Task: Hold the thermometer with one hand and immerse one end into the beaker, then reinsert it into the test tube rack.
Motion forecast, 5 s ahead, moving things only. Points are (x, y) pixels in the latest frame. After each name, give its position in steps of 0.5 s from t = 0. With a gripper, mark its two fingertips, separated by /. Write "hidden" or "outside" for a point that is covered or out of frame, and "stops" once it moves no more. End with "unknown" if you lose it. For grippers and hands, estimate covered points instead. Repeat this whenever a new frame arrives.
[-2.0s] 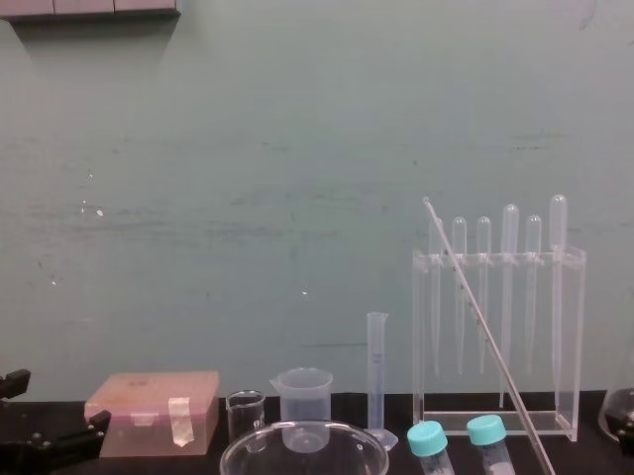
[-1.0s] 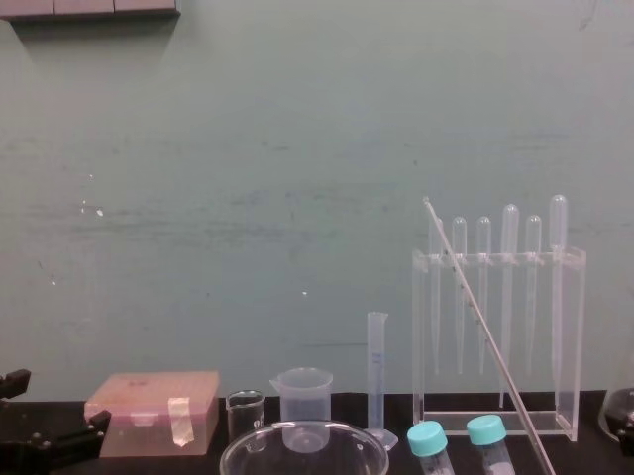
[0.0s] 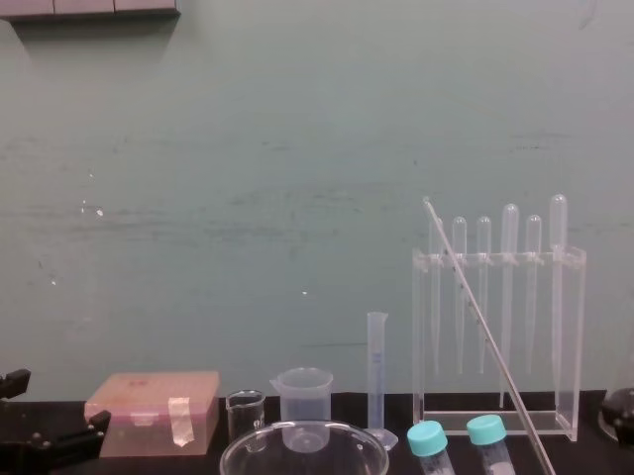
glass thermometer with red bulb: (500, 363) (500, 363) (500, 363) (500, 363) (500, 363) (500, 363) (500, 363) (500, 361) (512, 324) (548, 251) (496, 129)
right black gripper: (621, 433)/(604, 412) (569, 303)/(601, 302) (509, 282)/(556, 282) (448, 288)/(500, 283) (400, 293)/(454, 285) (406, 291)/(449, 285) (424, 288)/(434, 286) (429, 287)/(432, 286) (444, 224)/(448, 224) (495, 134)/(499, 135) (492, 7)/(496, 10)

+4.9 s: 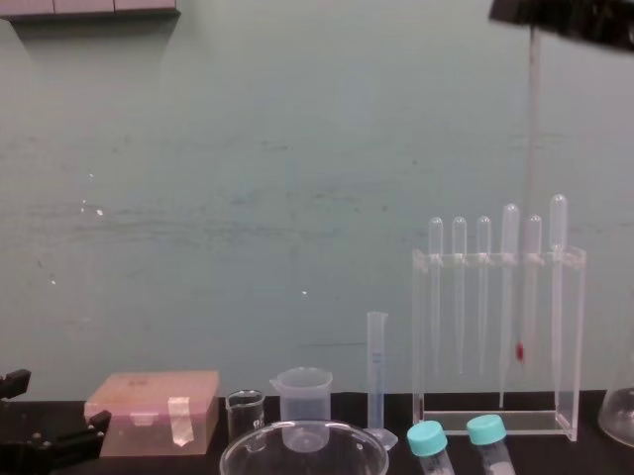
glass thermometer with red bulb: (530, 127) (362, 138) (310, 224) (304, 287) (303, 300) (301, 300) (298, 297) stops
right black gripper: (492, 7)/(496, 10) outside (248, 131)/(252, 132) (247, 185)/(252, 182) (245, 202)/(251, 198) (242, 200)/(248, 196) (240, 195)/(246, 192) stops

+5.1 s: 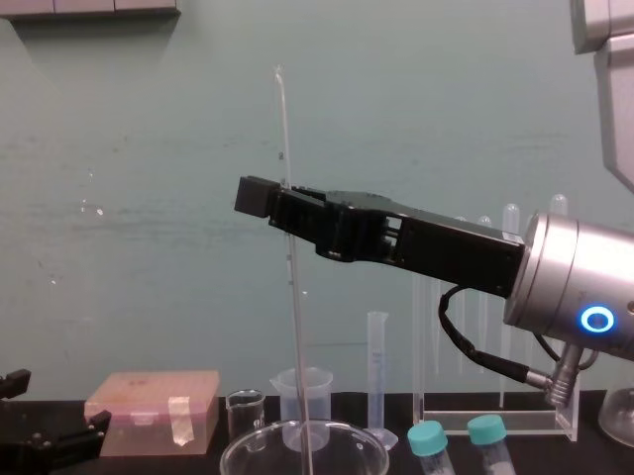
glass thermometer with red bulb: (296, 297) (296, 299) (295, 299) (295, 299) (294, 299) (297, 299) (297, 299) (300, 247) (403, 203) (531, 164) (563, 233)
right black gripper: (238, 195)/(244, 191) (238, 198)/(244, 194) (237, 198)/(243, 194) (236, 198)/(242, 194) (236, 198)/(242, 194) (238, 197)/(244, 193) (239, 197)/(245, 193) (243, 134)/(248, 135) (349, 84)/(353, 85) (479, 40)/(484, 41) (506, 109)/(511, 109)

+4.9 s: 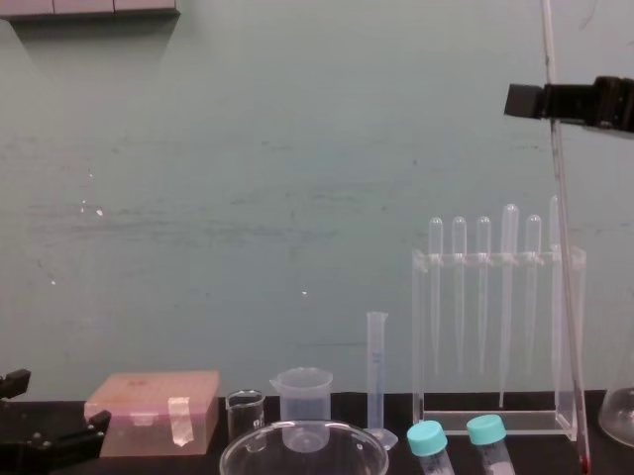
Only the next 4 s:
glass thermometer with red bulb: (564, 226) (559, 260) (537, 292) (536, 323) (535, 341) (516, 350) (488, 363) stops
right black gripper: (507, 100)/(512, 100) (500, 143)/(505, 143) (477, 190)/(482, 188) (471, 232)/(477, 229) (465, 257)/(474, 254) (456, 258)/(477, 250) (488, 241)/(533, 230) (573, 278)/(607, 272) (608, 377)/(597, 370)

